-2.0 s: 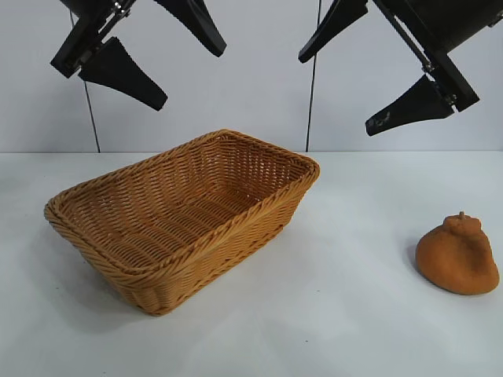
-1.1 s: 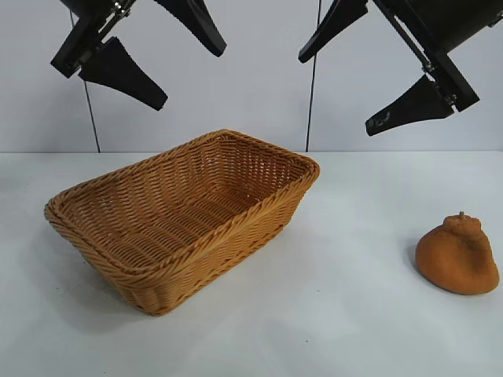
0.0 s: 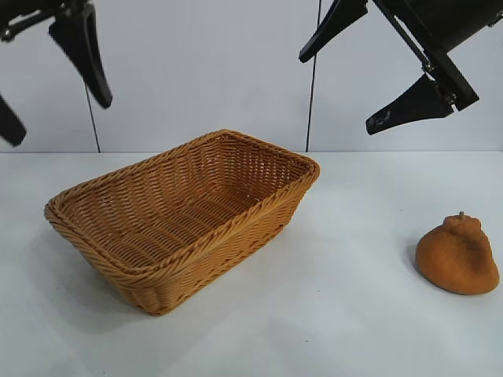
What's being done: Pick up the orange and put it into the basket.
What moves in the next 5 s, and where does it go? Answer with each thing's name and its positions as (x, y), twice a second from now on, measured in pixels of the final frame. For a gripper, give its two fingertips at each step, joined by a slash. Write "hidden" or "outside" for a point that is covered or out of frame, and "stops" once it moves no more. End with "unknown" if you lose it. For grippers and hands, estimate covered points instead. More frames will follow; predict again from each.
brown wicker basket: (182, 221) (182, 221) (182, 221) (181, 220) (177, 209) (177, 156) (189, 170) (226, 206) (213, 210) (210, 217) (210, 217)
robot's left gripper: (33, 138)/(91, 117) (31, 222)/(85, 189) (56, 280)/(106, 249) (93, 298)/(130, 270) (78, 277)/(85, 272) (69, 189)/(76, 186) (95, 184)/(101, 183) (121, 215)/(127, 213) (113, 221)/(121, 219) (95, 208)/(144, 196) (1, 94)/(51, 95)

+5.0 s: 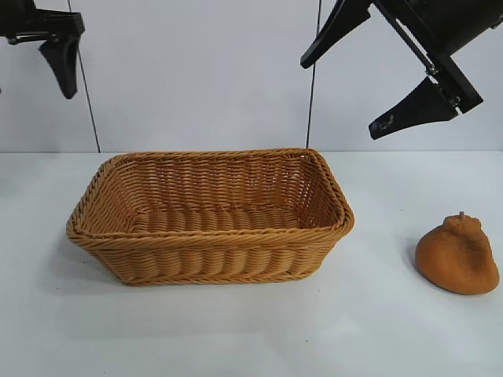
soft toy orange: (457, 256) (457, 256) (457, 256) (457, 256) (457, 256) (457, 256) (457, 256) (457, 256) (458, 257) (463, 232) (446, 96)
robot's left gripper: (10, 96)/(60, 97) outside outside stops
robot's right gripper: (319, 91)/(362, 134) (319, 92)/(362, 134) (319, 94)/(363, 136) (319, 94)/(363, 136) (323, 98)/(367, 139) (333, 110)/(379, 146) (388, 122)/(443, 141) (459, 146)/outside (431, 257)/(486, 269) (464, 254)/(468, 255) (446, 99)/(449, 100)

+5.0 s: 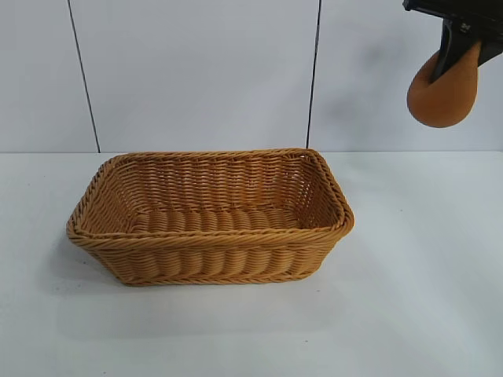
soft toy orange: (444, 85) (323, 96) (238, 151) (220, 215) stops
robot's right gripper: (444, 98)/(447, 99) (315, 105)/(318, 105) (224, 154)/(227, 154) (208, 213)/(233, 213) (211, 179)/(258, 177) (230, 128)/(278, 124) (358, 112)/(404, 112) (435, 110)/(484, 112) (448, 126)/(500, 130) (499, 148)/outside outside

